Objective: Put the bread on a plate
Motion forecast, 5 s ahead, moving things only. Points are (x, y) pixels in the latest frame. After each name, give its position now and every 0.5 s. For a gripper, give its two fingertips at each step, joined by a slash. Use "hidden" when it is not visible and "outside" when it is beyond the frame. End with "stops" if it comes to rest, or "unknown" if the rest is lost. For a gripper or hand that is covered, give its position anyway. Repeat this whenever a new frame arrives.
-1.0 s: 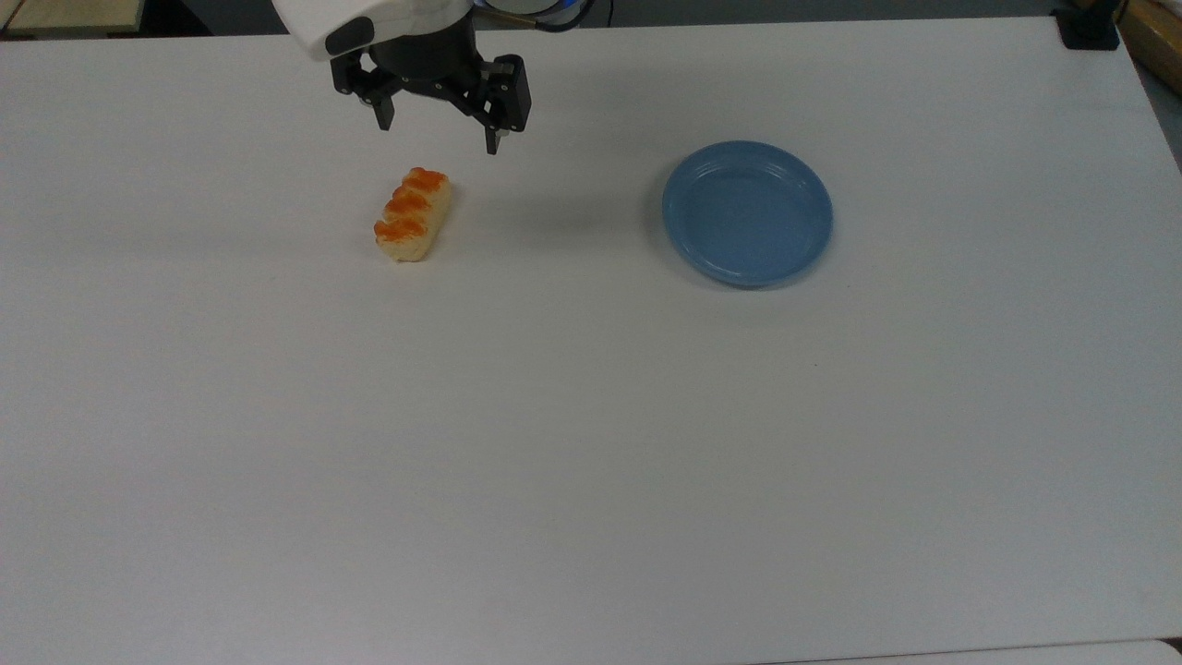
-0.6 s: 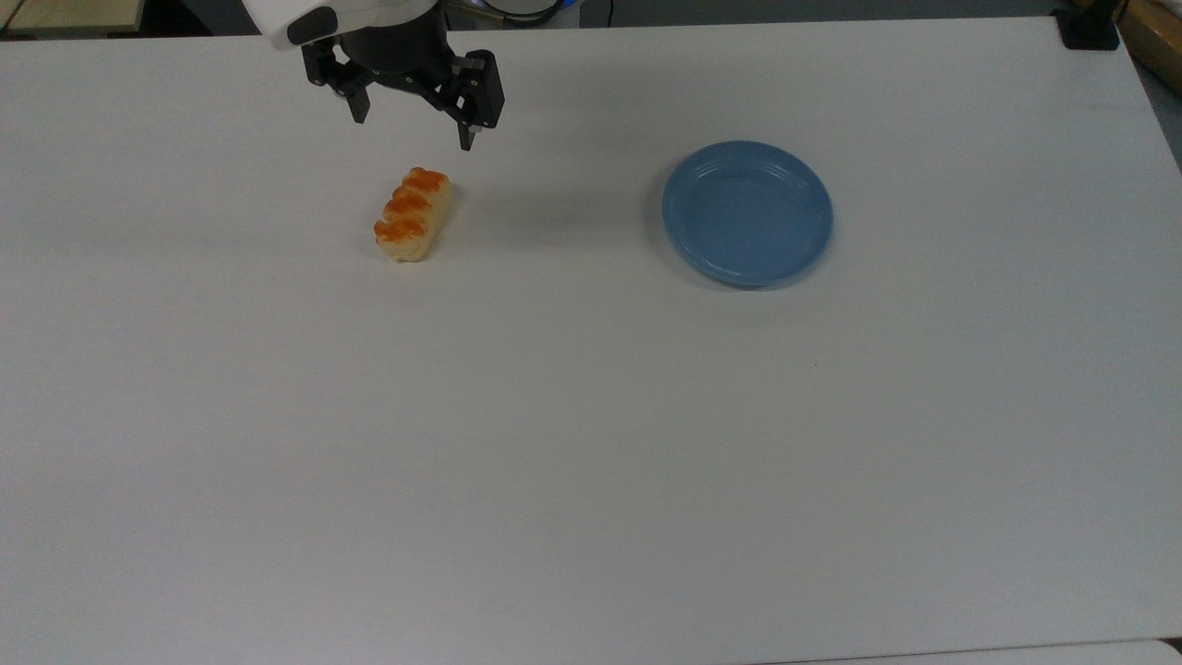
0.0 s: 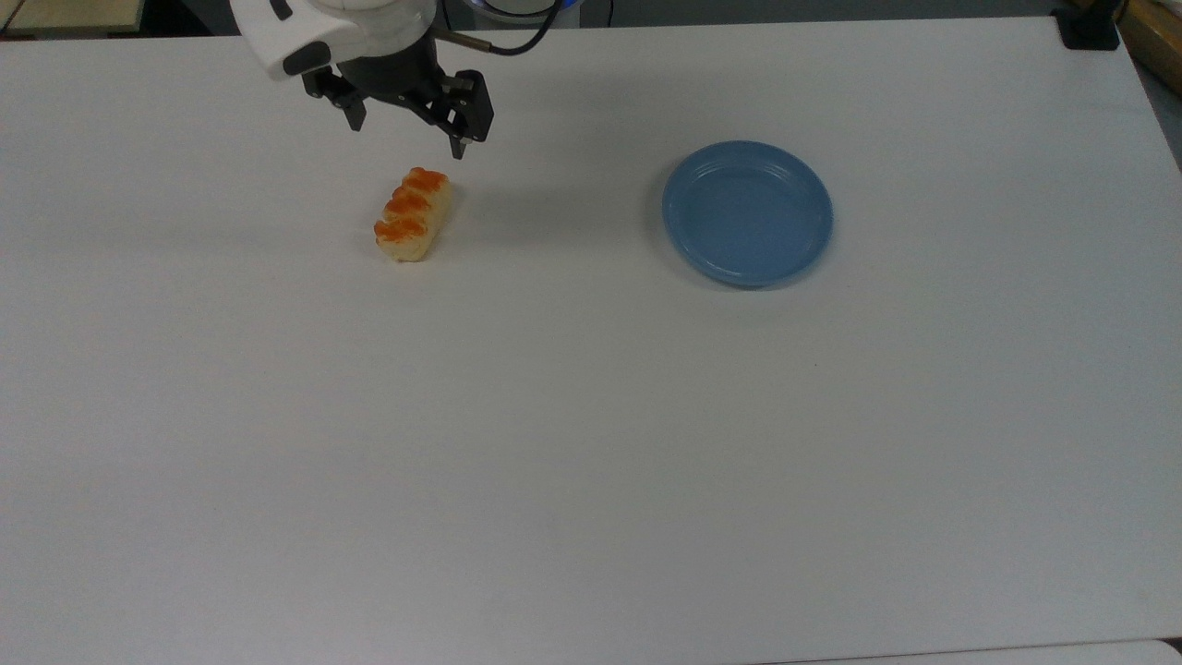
golden bread loaf: (414, 214) (414, 214) (413, 214) (407, 207) (391, 175) (420, 146) (566, 149) (697, 158) (751, 195) (748, 204) (748, 205)
gripper: (368, 127)/(458, 157) (397, 194)/(470, 229) (406, 222)/(471, 255) (413, 230)/(435, 241) (409, 200)/(418, 204) (415, 167)/(427, 172) (580, 176)/(597, 180) (720, 192)/(740, 197) (770, 235)/(790, 241) (758, 231)/(827, 253) (719, 155)/(805, 181)

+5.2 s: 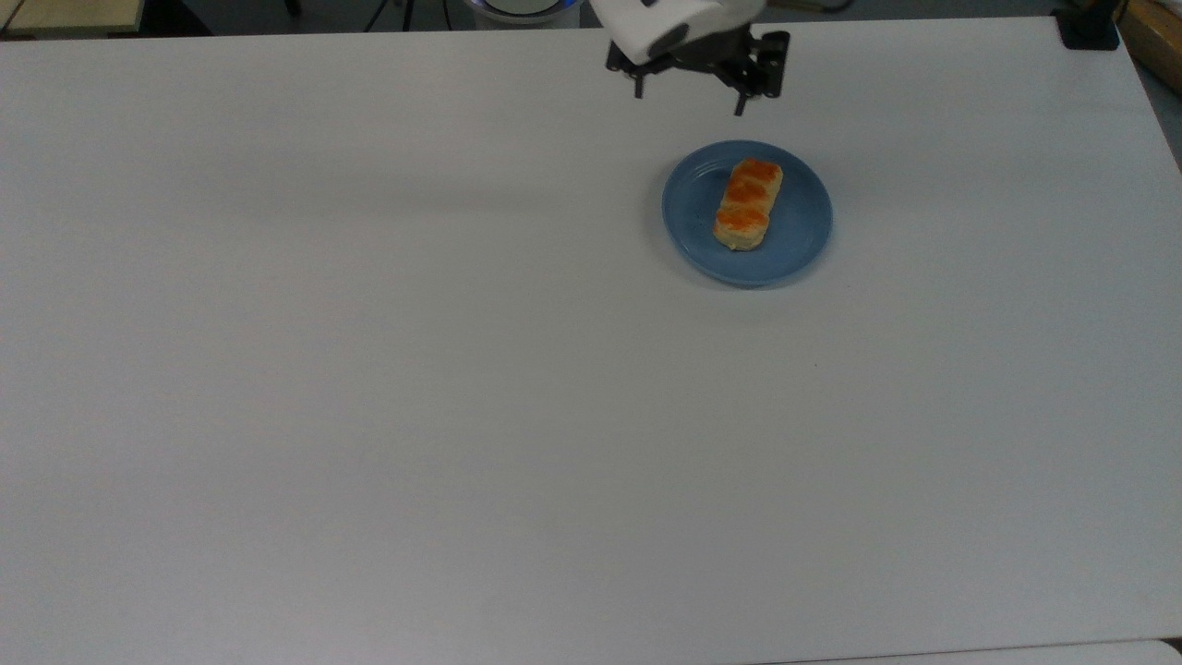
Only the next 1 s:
gripper: (653, 106)/(747, 126) (438, 81)/(536, 90) (340, 78)/(436, 90)

